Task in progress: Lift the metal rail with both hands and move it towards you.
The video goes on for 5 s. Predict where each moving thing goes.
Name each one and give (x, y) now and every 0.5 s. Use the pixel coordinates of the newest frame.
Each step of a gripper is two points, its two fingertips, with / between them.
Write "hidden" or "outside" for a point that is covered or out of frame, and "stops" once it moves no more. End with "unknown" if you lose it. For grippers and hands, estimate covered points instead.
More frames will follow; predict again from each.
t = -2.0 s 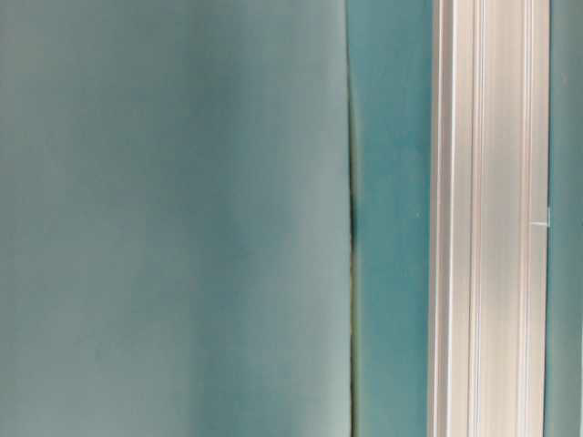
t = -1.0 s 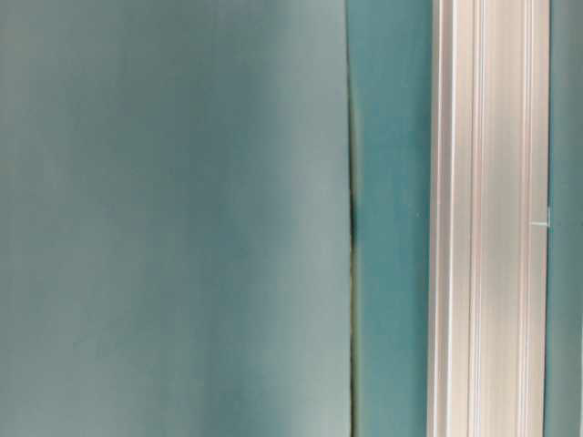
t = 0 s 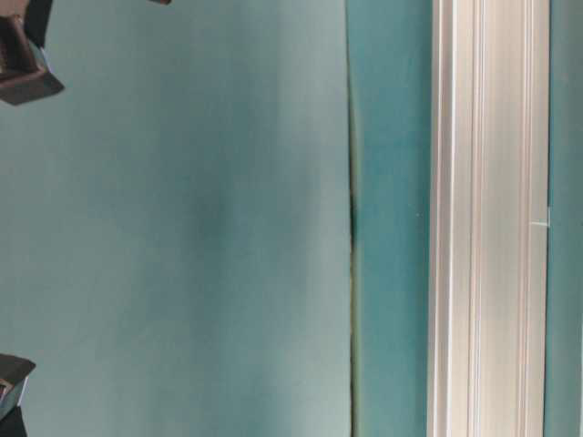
silver metal rail: (489, 221) (489, 221) (489, 221) (489, 221) (489, 221) (489, 221) (489, 221) (489, 221) (489, 221) (478, 220) (400, 218)
right gripper: outside outside outside (347, 9)/(356, 0) (402, 8)/(415, 0) (453, 0)/(472, 0) (481, 0)/(507, 0) (492, 0)/(516, 0) (492, 0)/(512, 0) (480, 0)/(498, 0) (442, 0)/(457, 0)

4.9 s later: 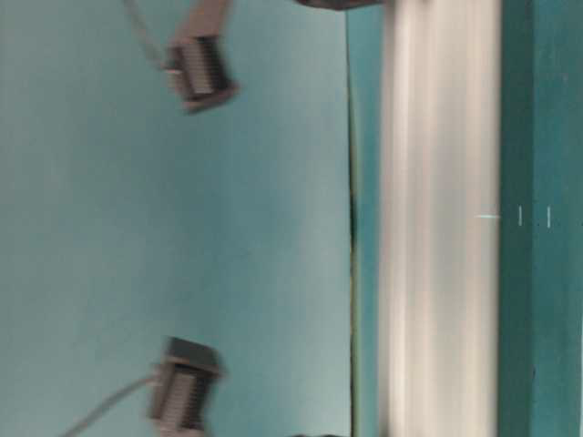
silver metal rail: (440, 218) (254, 219) (76, 219) (2, 219) (0, 219) (53, 217) (218, 218) (353, 220) (434, 217) (481, 222) (511, 220)

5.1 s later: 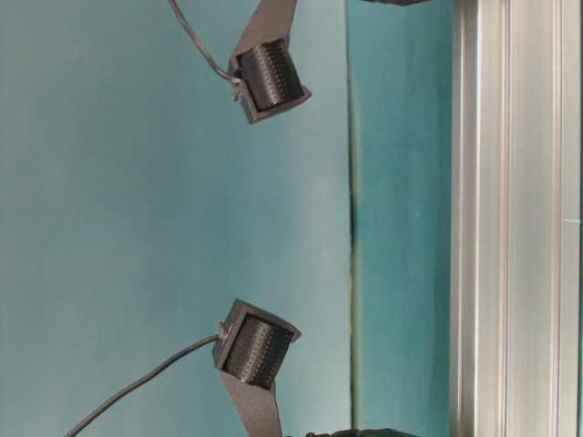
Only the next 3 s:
right gripper: outside outside outside outside outside (430, 5)/(446, 0) (319, 9)/(327, 0)

